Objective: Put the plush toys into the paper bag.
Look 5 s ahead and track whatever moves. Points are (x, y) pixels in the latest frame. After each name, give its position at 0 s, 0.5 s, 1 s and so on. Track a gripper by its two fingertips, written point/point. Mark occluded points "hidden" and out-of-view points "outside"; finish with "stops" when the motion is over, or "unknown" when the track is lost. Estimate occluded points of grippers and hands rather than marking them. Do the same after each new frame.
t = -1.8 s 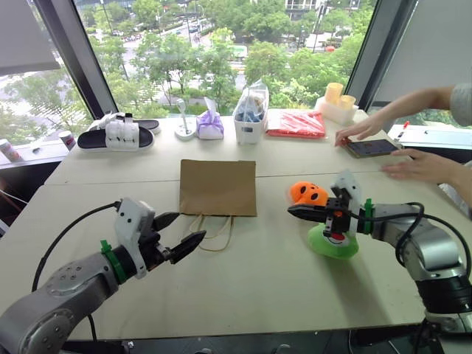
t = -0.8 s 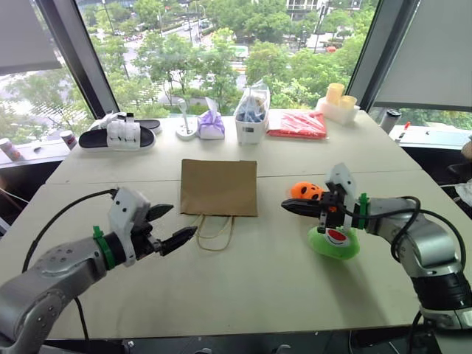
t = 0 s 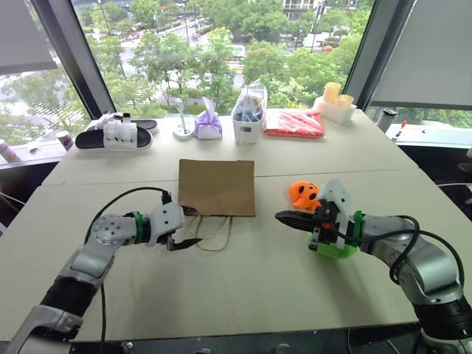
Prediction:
brown paper bag: (217, 188) (217, 187) (222, 196) (216, 200) (211, 203) (208, 206) (207, 206) (203, 206) (193, 204) (198, 205) (204, 210)
green bear plush toy: (332, 240) (327, 237) (327, 237) (327, 237) (327, 237) (328, 236) (311, 227) (253, 214) (203, 211) (201, 213) (205, 218)
left gripper: (198, 210)/(203, 239) (212, 195)/(213, 198) (223, 188)/(225, 190) (224, 188)/(225, 190) (224, 187)/(225, 190) (223, 188)/(224, 190) (221, 185)/(222, 187) (221, 178)/(222, 180) (220, 174)/(221, 176) (216, 175)/(218, 177) (215, 177)/(216, 180)
right gripper: (275, 215)/(275, 217) (255, 221)/(255, 223) (206, 206)/(204, 209) (246, 203)/(237, 214) (287, 200)/(269, 219) (317, 208)/(298, 229) (304, 217)/(295, 231) (245, 209)/(241, 217) (199, 204)/(193, 212) (225, 183)/(210, 201) (277, 178)/(257, 196)

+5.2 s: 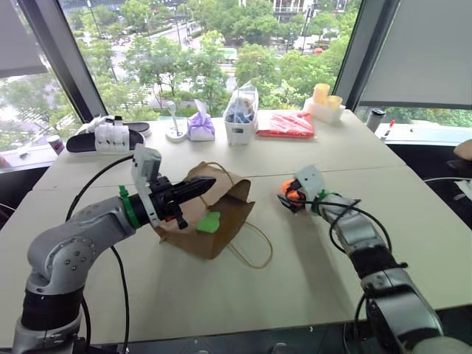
brown paper bag: (204, 212) (205, 212) (199, 212) (192, 216) (188, 218) (189, 218) (190, 218) (223, 196) (234, 209) (236, 216) (256, 209)
green bear plush toy: (206, 221) (207, 221) (206, 221) (208, 221) (209, 221) (209, 221) (210, 221) (224, 197) (236, 203) (240, 214) (254, 206)
orange elephant plush toy: (297, 192) (299, 189) (266, 212) (234, 207) (215, 204) (216, 205) (217, 206) (227, 180) (238, 188) (239, 196) (251, 189)
left gripper: (215, 178)/(216, 180) (215, 178)/(217, 180) (217, 173)/(218, 175) (220, 173)/(221, 175) (220, 172)/(222, 174) (220, 173)/(221, 175) (219, 173)/(221, 175) (217, 154)/(219, 156) (207, 166)/(209, 168) (201, 174)/(219, 187) (184, 181)/(202, 192)
right gripper: (297, 182)/(278, 195) (296, 184)/(288, 190) (257, 203)/(252, 211) (229, 203)/(224, 210) (216, 202)/(209, 211) (232, 208)/(227, 215) (248, 213)/(245, 218) (265, 160)/(264, 163) (267, 159)/(267, 161) (285, 136)/(265, 150) (297, 137)/(280, 159)

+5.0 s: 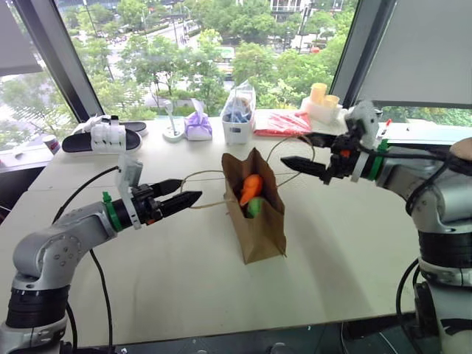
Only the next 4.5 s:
brown paper bag: (256, 209) (258, 209) (256, 210) (253, 211) (252, 211) (252, 209) (252, 203) (254, 193) (259, 200) (260, 213)
left gripper: (184, 181)/(202, 192) (198, 201)/(215, 216) (219, 215)/(235, 232) (244, 224)/(260, 243) (248, 215)/(271, 231) (244, 207)/(271, 219) (238, 202)/(259, 210) (234, 197)/(244, 202) (232, 202)/(234, 204) (231, 207)/(233, 210)
right gripper: (297, 137)/(280, 159) (325, 115)/(305, 132) (308, 151)/(296, 161) (271, 194)/(268, 198) (259, 207)/(259, 209) (258, 208)/(258, 210) (275, 206)/(274, 208) (304, 202)/(303, 204) (335, 207)/(334, 209) (357, 220)/(356, 222)

